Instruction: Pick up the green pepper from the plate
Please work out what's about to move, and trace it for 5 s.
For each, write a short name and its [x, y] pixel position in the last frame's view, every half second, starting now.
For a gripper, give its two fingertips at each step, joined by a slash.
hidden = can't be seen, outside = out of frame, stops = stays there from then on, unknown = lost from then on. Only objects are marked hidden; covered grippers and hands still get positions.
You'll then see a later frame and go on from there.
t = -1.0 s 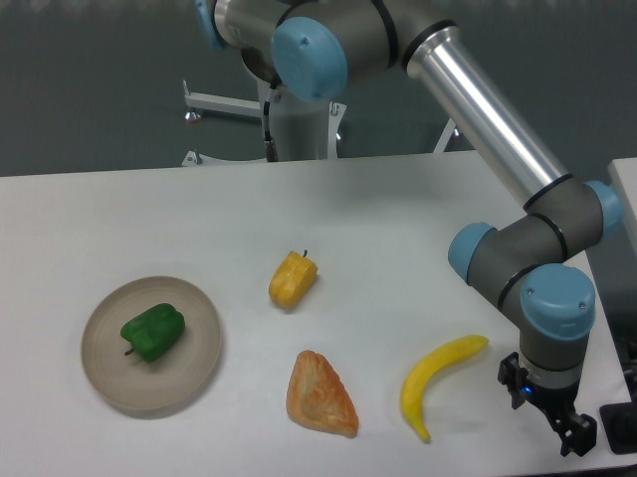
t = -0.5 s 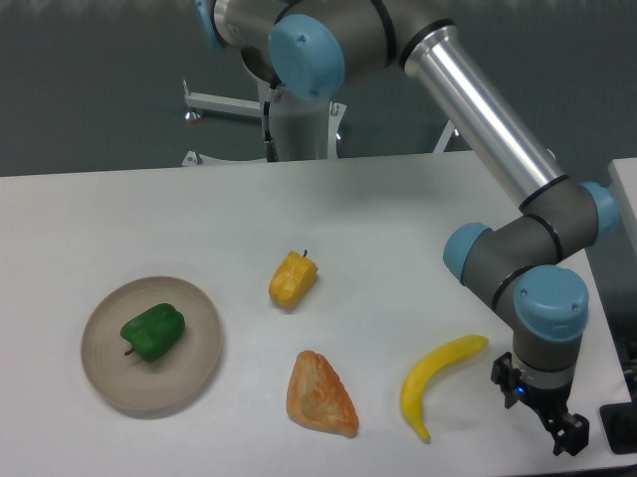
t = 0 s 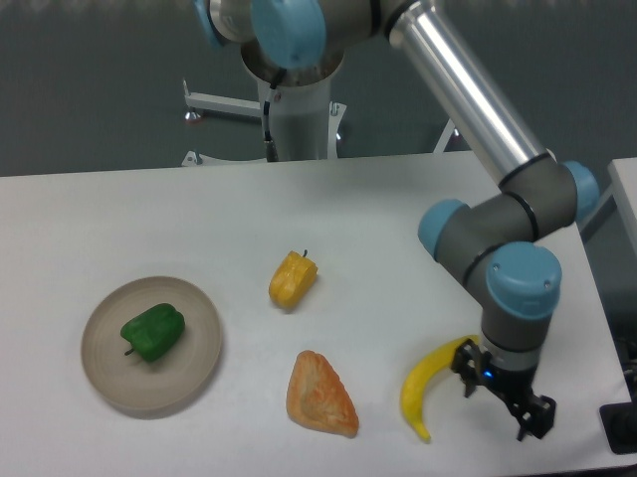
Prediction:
green pepper: [153, 332] [153, 332] [153, 332] [153, 332] [153, 332] [153, 332] [153, 332] [149, 332] [146, 333] [174, 346] [257, 358]
gripper: [525, 436]/[475, 394] [442, 395]/[387, 364] [353, 348]/[299, 322] [259, 319]/[208, 296] [200, 319]/[154, 291] [186, 327]/[146, 294] [179, 327]/[140, 294] [175, 330]/[139, 300] [163, 323]/[148, 312] [166, 328]/[153, 317] [275, 353]/[259, 343]

